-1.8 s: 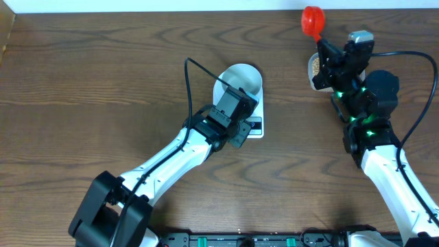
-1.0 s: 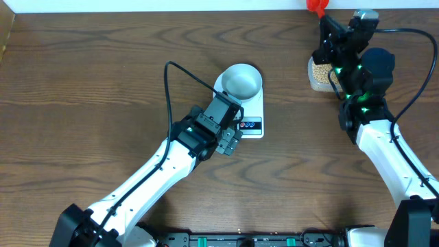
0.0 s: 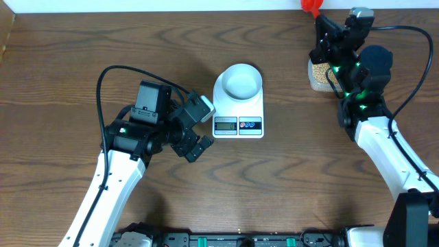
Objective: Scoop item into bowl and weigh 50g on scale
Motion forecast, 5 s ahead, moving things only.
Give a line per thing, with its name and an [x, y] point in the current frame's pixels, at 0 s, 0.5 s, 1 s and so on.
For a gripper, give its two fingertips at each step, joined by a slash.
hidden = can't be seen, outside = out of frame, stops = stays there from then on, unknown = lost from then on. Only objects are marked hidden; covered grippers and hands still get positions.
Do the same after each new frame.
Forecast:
red plastic scoop: [312, 3] [308, 4] [306, 5] [305, 5] [303, 6] [300, 7] stops
robot's left gripper: [189, 116]/[211, 142] [187, 115]/[209, 142] [177, 114]/[200, 138] [176, 112]/[198, 138] [174, 112]/[197, 138] [174, 111]/[196, 138] [170, 108]/[192, 137] stops
robot's right gripper: [319, 18]/[319, 18] [314, 20]/[314, 20] [314, 20]/[314, 20] [314, 20]/[314, 20] [312, 20]/[312, 20] [309, 22]/[309, 22] stops

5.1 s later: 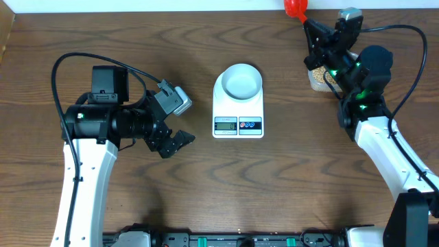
red plastic scoop: [297, 8] [295, 11] [293, 26] [311, 39] [328, 52] [339, 62] [338, 65] hidden hidden hidden hidden
robot's right gripper: [307, 23]/[307, 23] [305, 27]/[305, 27] [303, 40]/[303, 40] [324, 66]/[324, 66] [341, 68]/[341, 68] [344, 73]/[344, 73] [341, 77]/[341, 77] [340, 73]/[340, 73] [342, 76]/[342, 76] [345, 73]/[345, 73] [345, 73]/[345, 73]

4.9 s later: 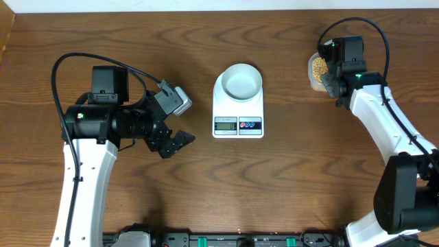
robot's right gripper: [345, 73]/[345, 73] [345, 72]/[345, 72] [344, 76]/[344, 76] [338, 81]/[338, 81] [336, 82]/[336, 82] [338, 82]/[338, 82] [344, 83]/[344, 83] [352, 82]/[352, 82] [350, 83]/[350, 83] stops

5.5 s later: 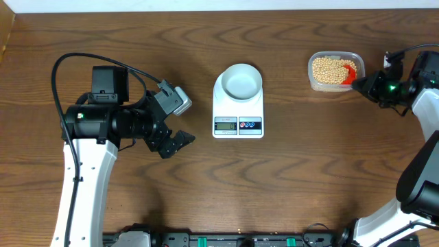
red plastic scoop: [348, 74] [346, 74] [345, 74] [347, 73] [350, 71] [353, 69] [354, 67] [353, 65] [327, 56] [288, 56] [264, 60]
robot's right gripper: [354, 83]/[354, 83] [351, 86]/[351, 86] [350, 86]/[350, 86] [355, 83]/[355, 83] [360, 82]/[360, 82] [365, 81]/[365, 81] [368, 79]/[368, 79] [367, 78]/[367, 78] [340, 68]/[340, 68] [299, 66]/[299, 66] [279, 70]/[279, 70]

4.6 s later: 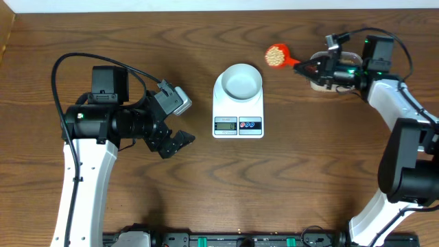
red plastic scoop: [280, 57] [261, 62] [250, 68] [251, 70] [251, 70] [250, 71] [248, 72] [246, 73] [248, 75] [251, 73] [252, 73]
robot's right gripper: [294, 67]/[294, 67] [277, 71]/[277, 71] [264, 78]/[264, 78] [267, 80]/[267, 80] [267, 80]/[267, 80] [266, 80]/[266, 80] [261, 82]/[261, 82] [262, 82]/[262, 82] [263, 84]/[263, 84] [266, 82]/[266, 82] [267, 82]/[267, 82]

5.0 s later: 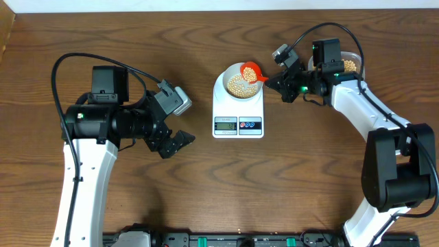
red plastic scoop: [252, 73] [252, 73] [252, 72] [252, 72] [250, 72] [249, 72] [249, 66] [249, 65] [247, 66] stops
robot's right gripper: [267, 82]/[267, 82] [267, 82]/[267, 82] [267, 81]/[267, 81] [267, 79]/[267, 79] [265, 80]/[265, 80] [263, 81]/[263, 81] [263, 74]/[263, 74] [263, 75]/[263, 75] [261, 76]/[261, 76] stops

